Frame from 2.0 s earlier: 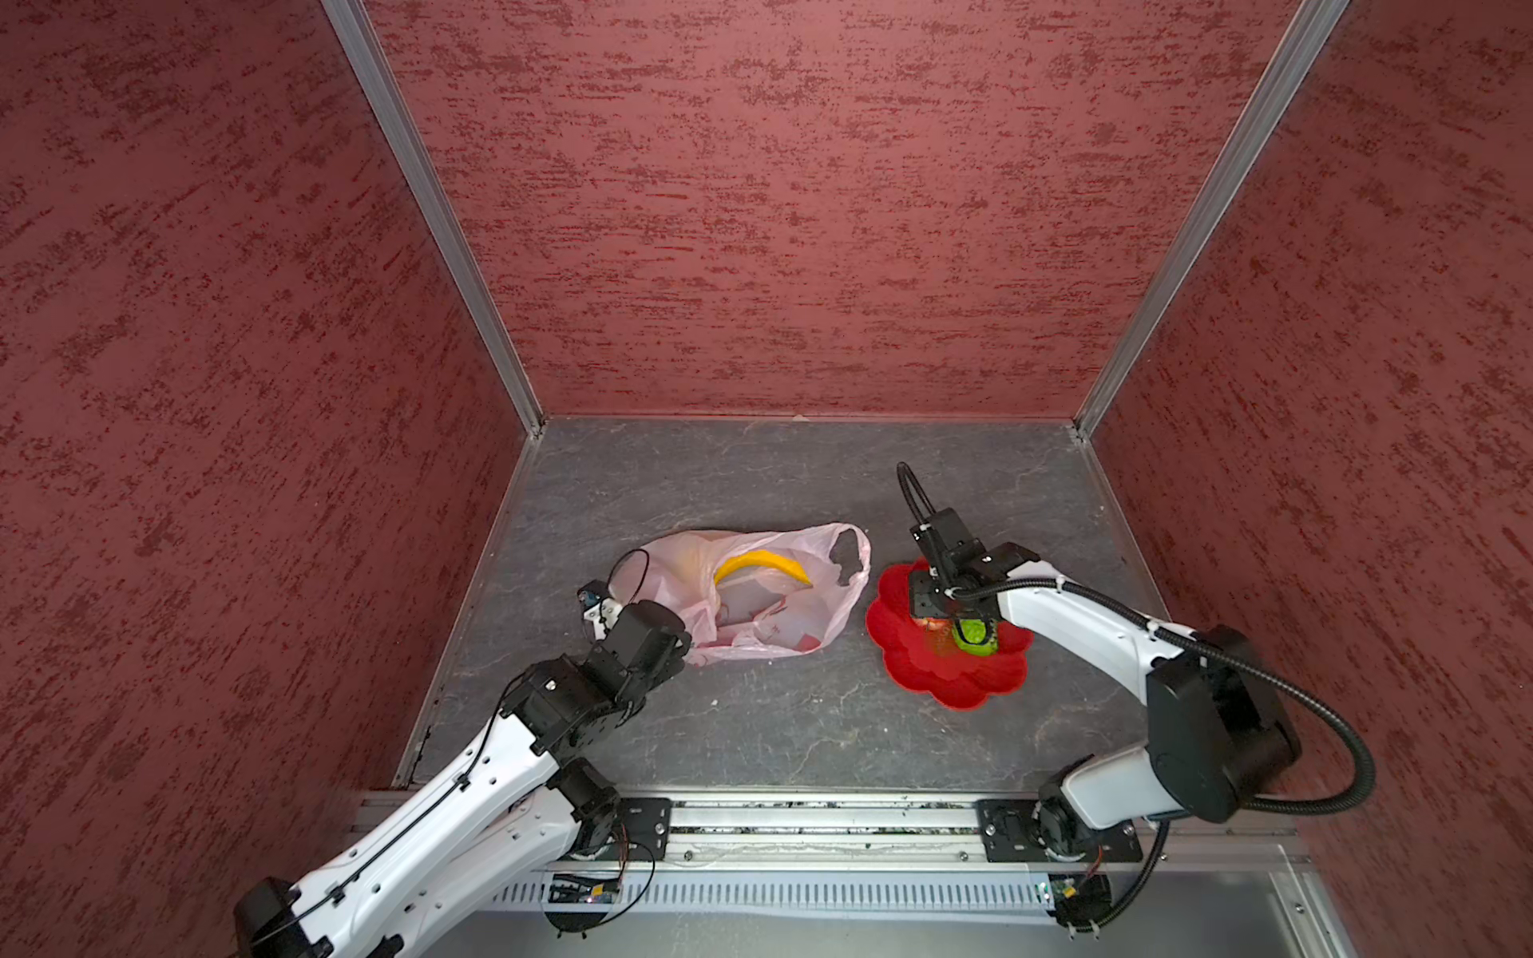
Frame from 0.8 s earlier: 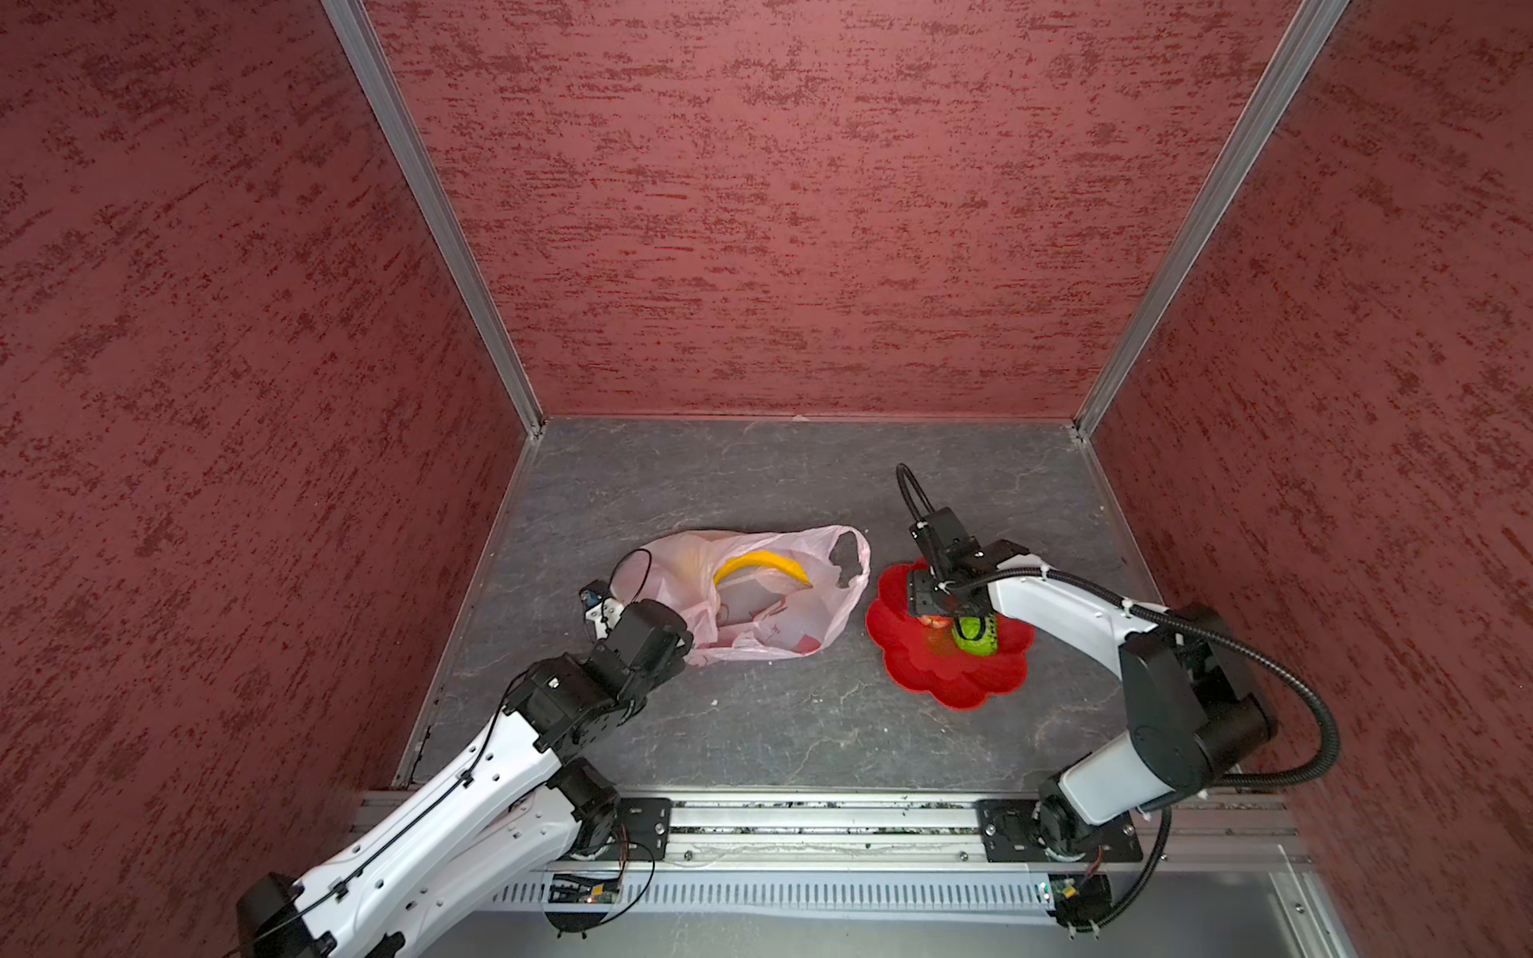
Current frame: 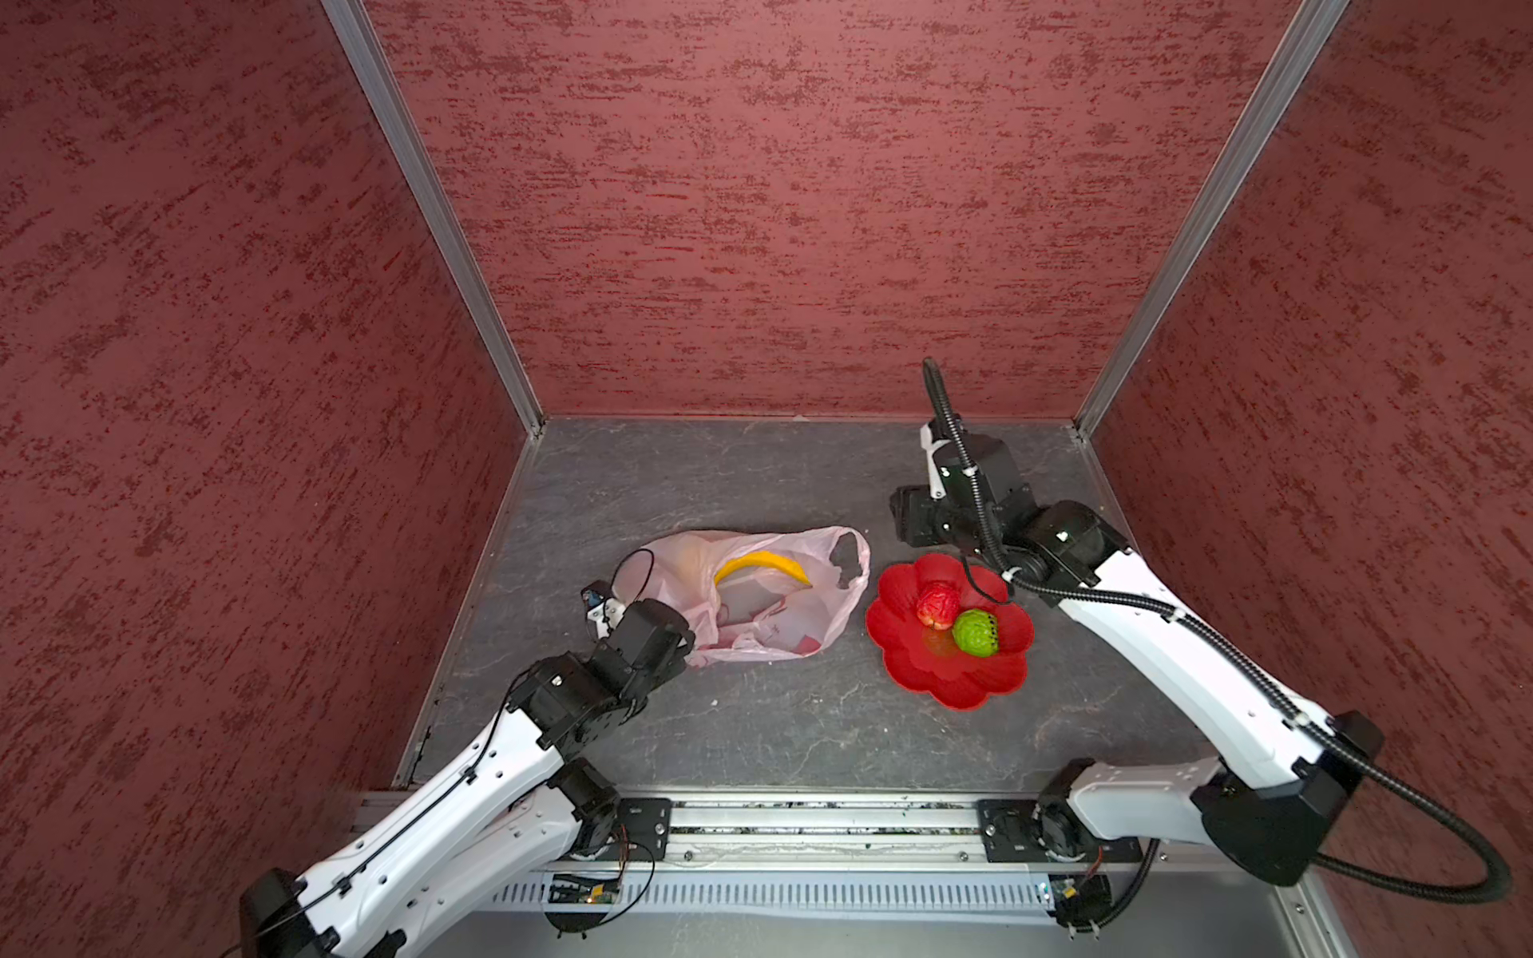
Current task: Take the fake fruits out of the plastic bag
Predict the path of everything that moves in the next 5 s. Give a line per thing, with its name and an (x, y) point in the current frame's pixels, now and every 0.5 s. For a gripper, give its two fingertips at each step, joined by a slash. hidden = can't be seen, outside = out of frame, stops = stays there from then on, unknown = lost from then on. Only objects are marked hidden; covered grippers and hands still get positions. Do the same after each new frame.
pink plastic bag: (743, 592) (726, 604) (728, 604) (727, 605) (724, 606) stops
robot's left gripper: (657, 646)/(658, 646) (657, 669)/(658, 669) (664, 672)/(665, 672) (651, 679)/(652, 679) (619, 672)/(620, 671) stops
robot's right gripper: (892, 503)/(934, 497) (756, 561)/(779, 545) (771, 631)/(788, 620) (748, 628)/(764, 617) (731, 634)/(746, 622) (687, 620)/(722, 599) (660, 608)/(711, 586) (668, 606)/(719, 591) (676, 598)/(721, 587) (684, 595)/(717, 587) (701, 610)/(733, 598)

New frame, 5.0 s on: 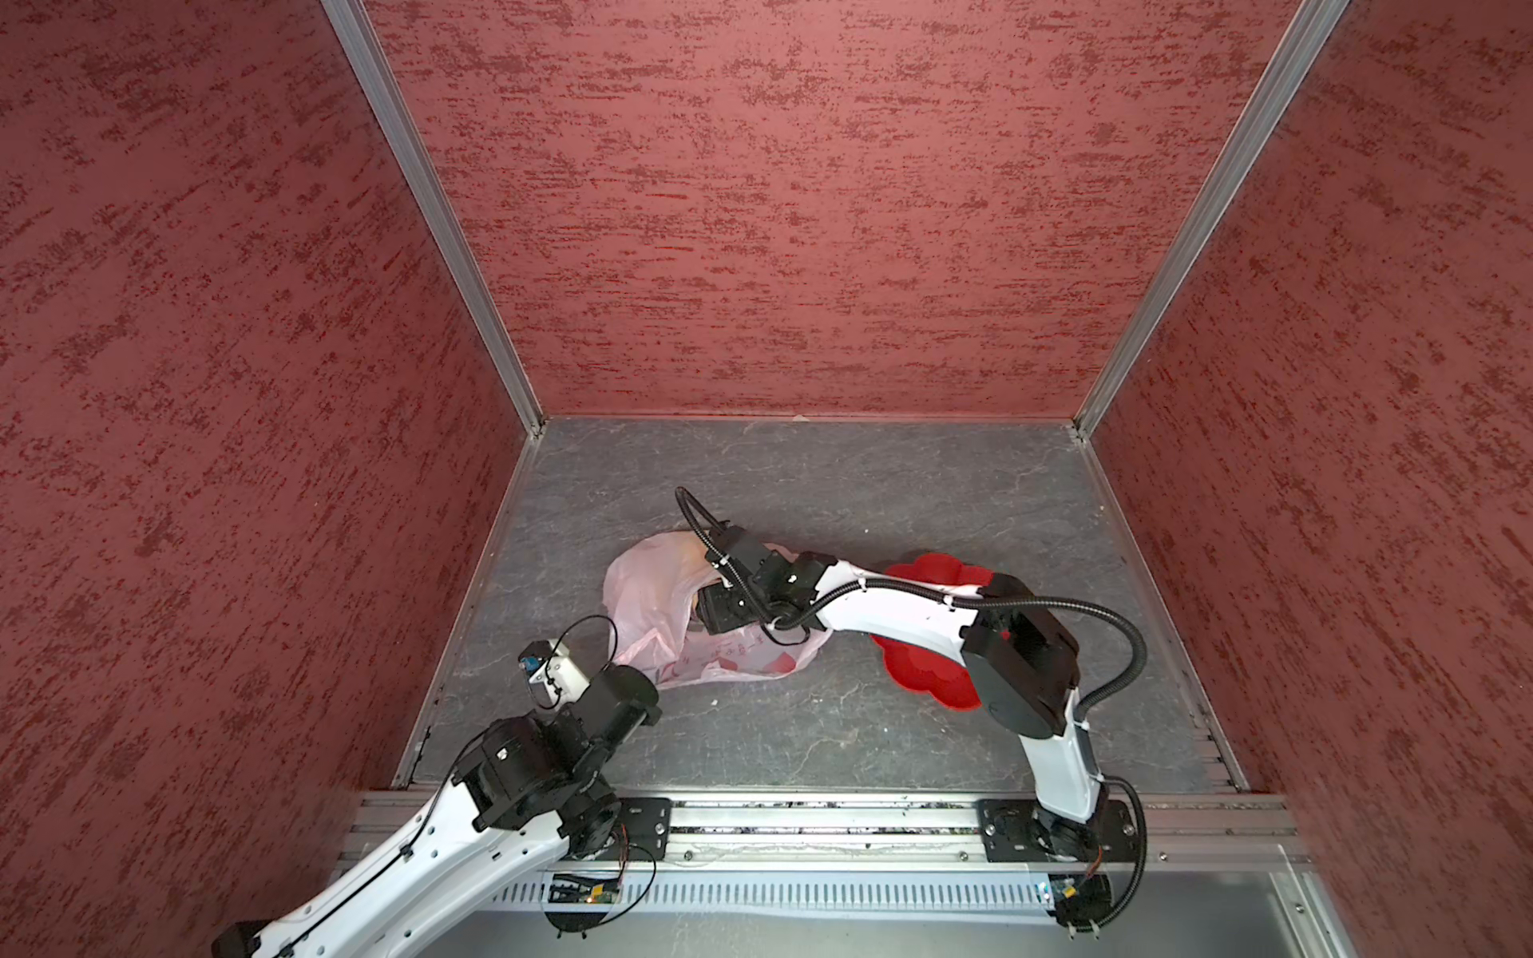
beige round fruit: hidden (723, 606) (740, 575) (800, 520) (929, 527) hidden hidden hidden hidden hidden (965, 613)
robot's right gripper: (701, 610)/(733, 598) (720, 621)/(753, 606) (728, 594)/(761, 577) (790, 532)/(825, 520) (916, 533)/(952, 535) (955, 562)/(991, 566) (957, 569)/(993, 573) (956, 577)/(991, 582) (954, 583)/(990, 588) stops

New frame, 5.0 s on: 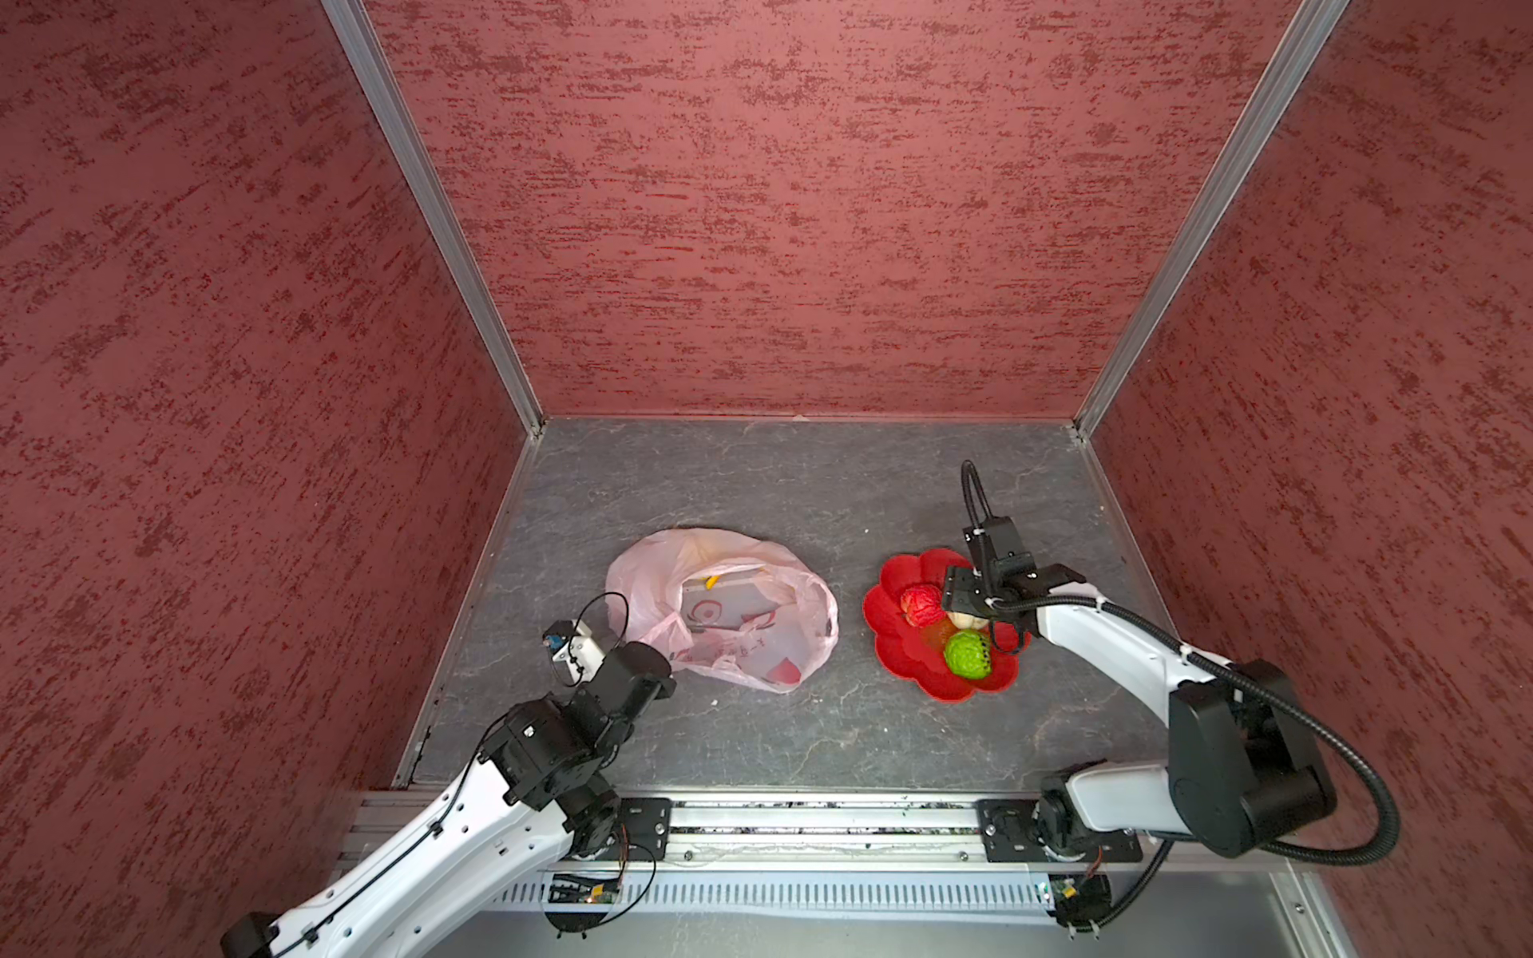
robot's right gripper: (946, 591)/(989, 598) (940, 572)/(984, 577) (836, 521)/(876, 510) (700, 569)/(733, 546) (690, 606)/(716, 588) (702, 626)/(727, 609) (722, 634)/(745, 621) (747, 656)/(770, 643) (735, 661)/(755, 644) (727, 664)/(742, 649) (701, 642)/(720, 627)

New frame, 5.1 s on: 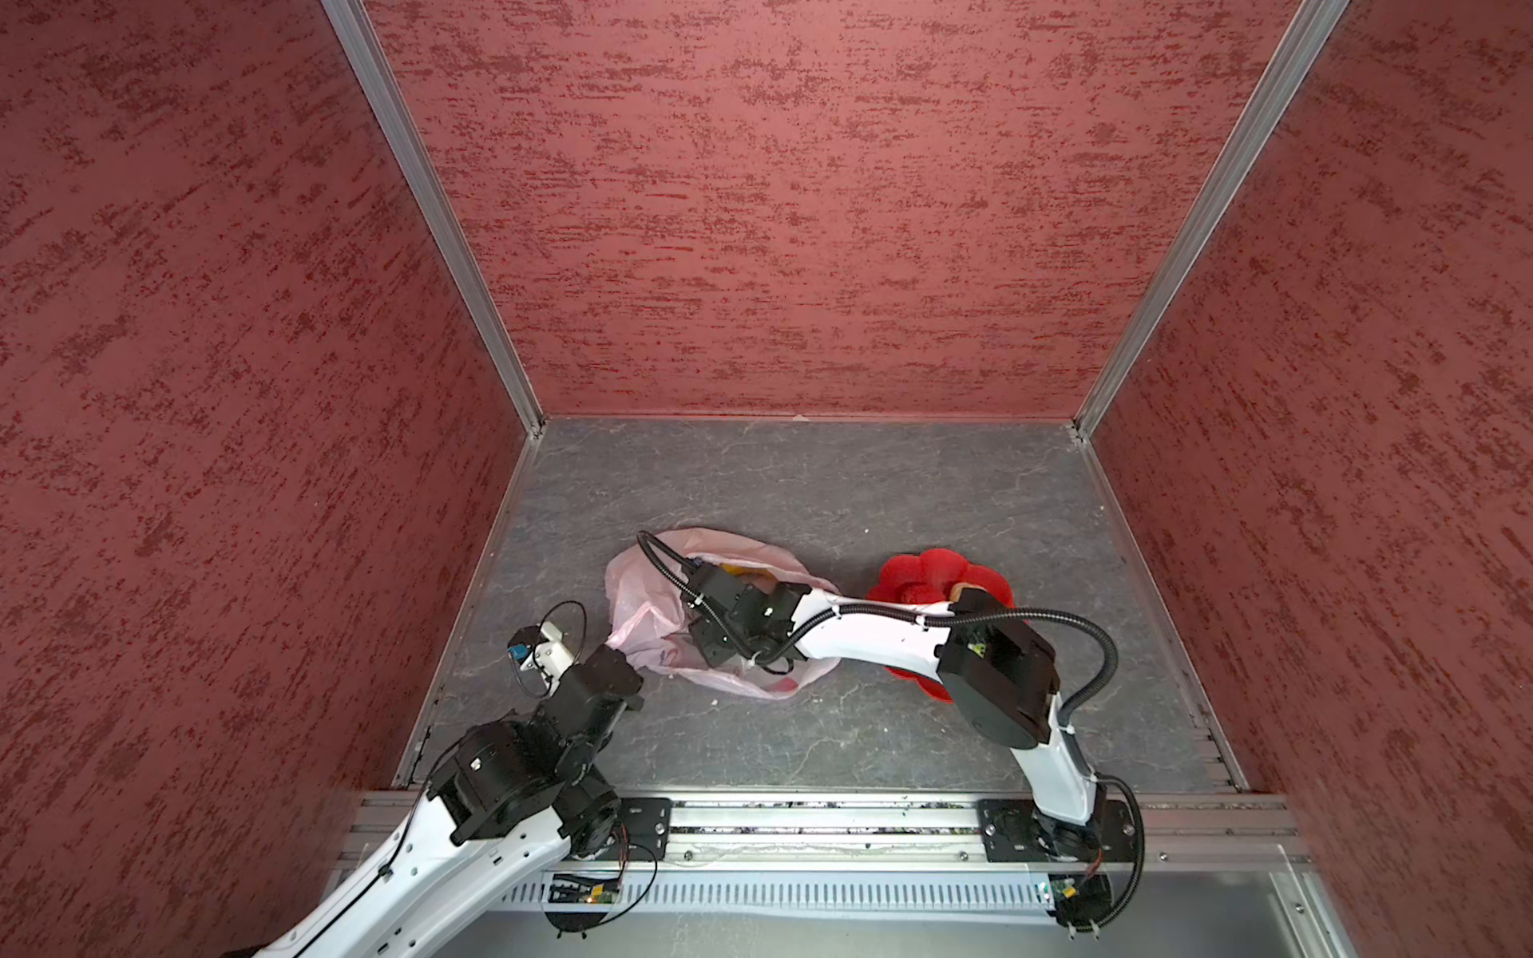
pink plastic bag: (719, 611) (715, 599) (712, 593) (702, 584) (694, 580) stops
yellow banana: (745, 575) (747, 559) (751, 550) (746, 545) (739, 540) stops
robot's left gripper: (621, 655)/(622, 655) (620, 661)/(621, 660) (633, 670)/(634, 670) (639, 672)/(640, 672) (644, 674)/(645, 673) (647, 674)/(647, 674) stops
robot's right gripper: (699, 634)/(722, 619) (686, 590)/(727, 578) (674, 572)/(722, 563) (652, 557)/(701, 550) (652, 555)/(699, 549) (660, 554)/(701, 550) (664, 553)/(694, 550) (666, 554)/(692, 551) (656, 553)/(692, 547) (645, 553)/(688, 539) (644, 544)/(688, 525)

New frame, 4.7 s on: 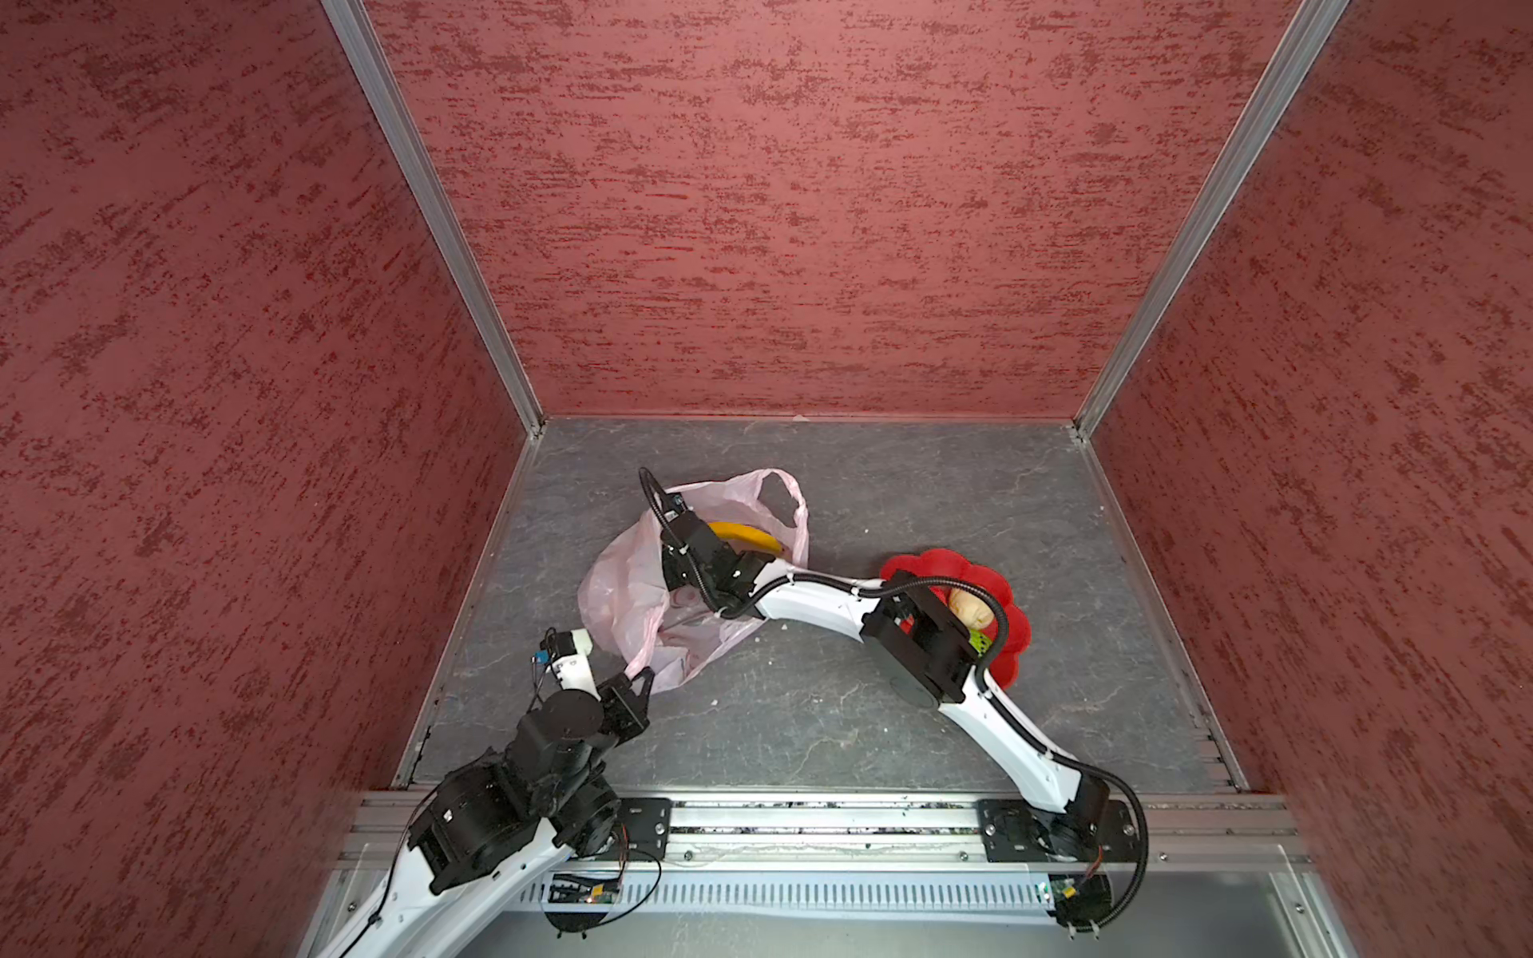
yellow lemon: hidden hidden hidden (640, 553) hidden hidden hidden (656, 555) (663, 561) (663, 575) (753, 543)
robot's left gripper: (651, 673)/(652, 672) (660, 669)/(660, 669) (647, 665)/(648, 664) (625, 661)/(625, 661) (635, 664)/(636, 663) (645, 667)/(646, 667) (643, 668)/(644, 668) (625, 669)/(625, 669) (624, 665)/(625, 664) (618, 648)/(619, 647) (622, 640)/(622, 640)
robot's right gripper: (641, 553)/(684, 536) (640, 539)/(683, 520) (627, 548)/(664, 526) (623, 561)/(660, 537) (623, 560)/(662, 537) (622, 557)/(658, 537) (629, 552)/(655, 540) (642, 556)/(668, 544) (653, 561)/(678, 548) (654, 582)/(680, 563) (710, 554)/(740, 533)

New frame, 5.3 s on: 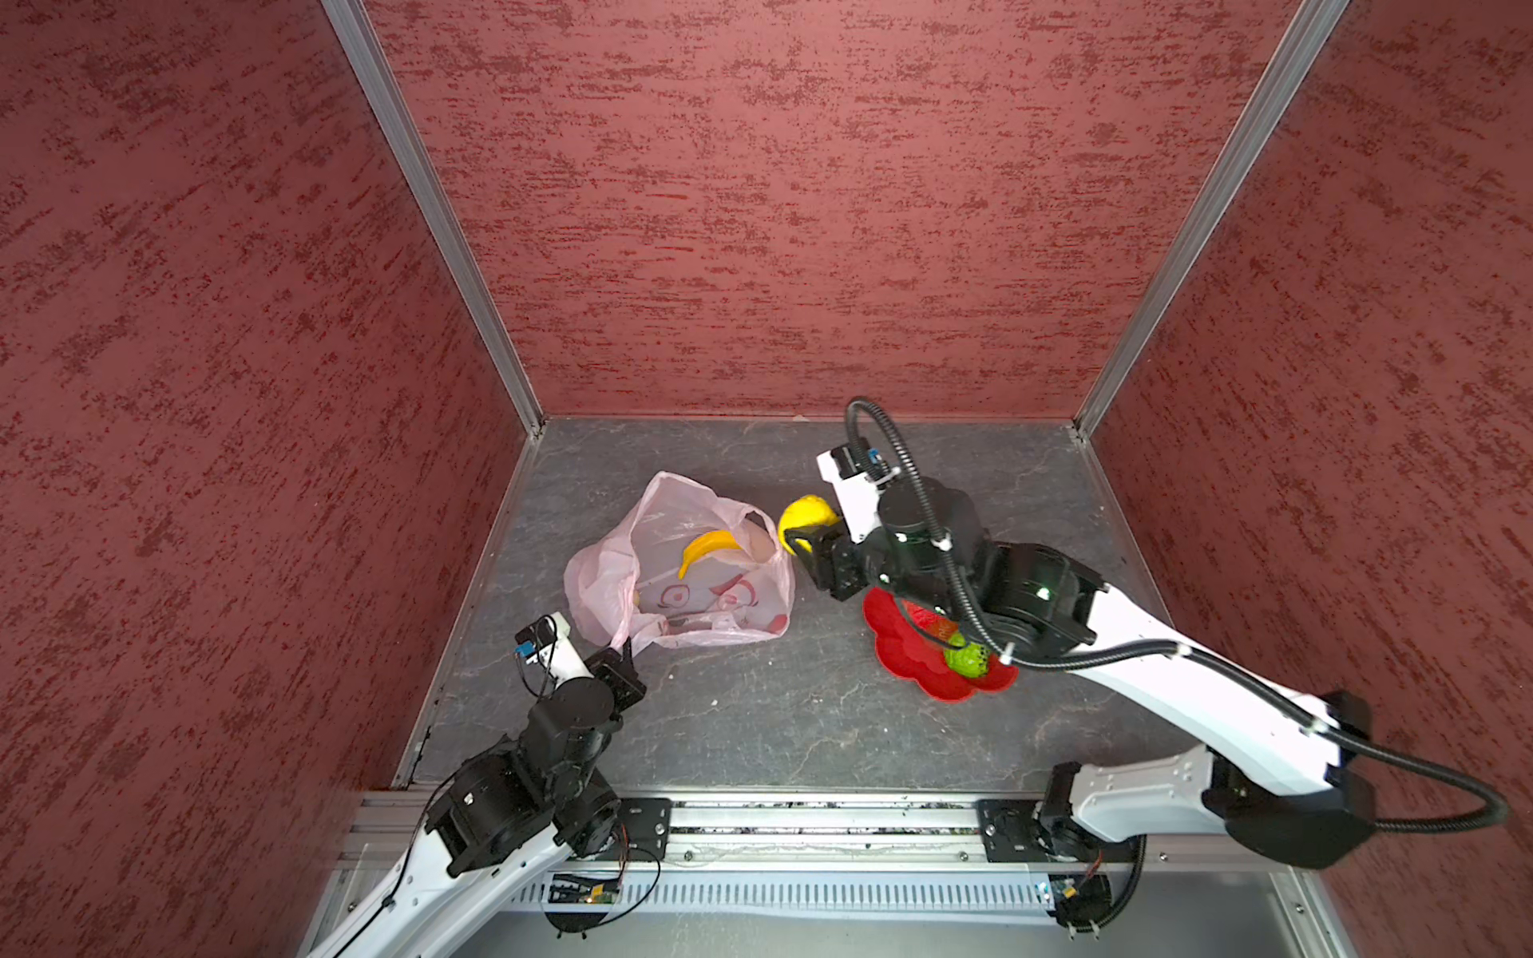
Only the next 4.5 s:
yellow lemon: (807, 525) (897, 556) (915, 594) hidden hidden hidden hidden hidden hidden (915, 649)
robot's right gripper: (789, 534)/(823, 515) (901, 550)/(938, 544) (901, 599)/(936, 595) (906, 625)/(940, 621) (906, 636)/(939, 633) (906, 644)/(941, 642) (902, 649)/(945, 646) (890, 617)/(939, 612) (781, 550)/(828, 537) (681, 547)/(732, 530)

